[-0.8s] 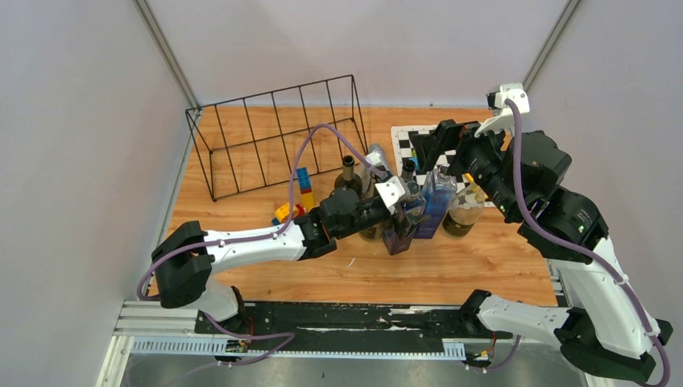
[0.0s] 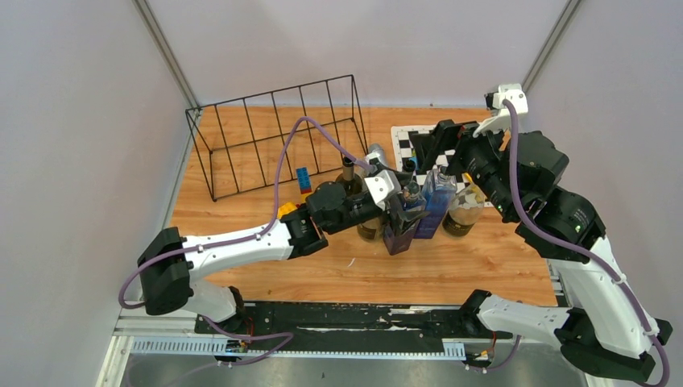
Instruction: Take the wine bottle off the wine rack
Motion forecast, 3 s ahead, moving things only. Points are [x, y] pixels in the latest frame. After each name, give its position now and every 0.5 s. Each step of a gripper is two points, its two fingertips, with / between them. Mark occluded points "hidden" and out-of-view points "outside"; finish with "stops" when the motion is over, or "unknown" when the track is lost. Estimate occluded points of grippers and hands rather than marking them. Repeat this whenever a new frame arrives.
robot's left gripper: [411, 177]/[429, 210] [410, 163]/[430, 197] [320, 106]/[351, 124] [215, 151]/[255, 154] [199, 179]/[237, 173] [196, 187]/[234, 180] [197, 186]/[235, 180]
robot's right gripper: [414, 135]/[455, 129] [411, 120]/[454, 117] [466, 95]/[506, 106] [508, 119]/[548, 136] [504, 130]/[543, 148] [507, 135]/[545, 152] [507, 136]/[546, 152]

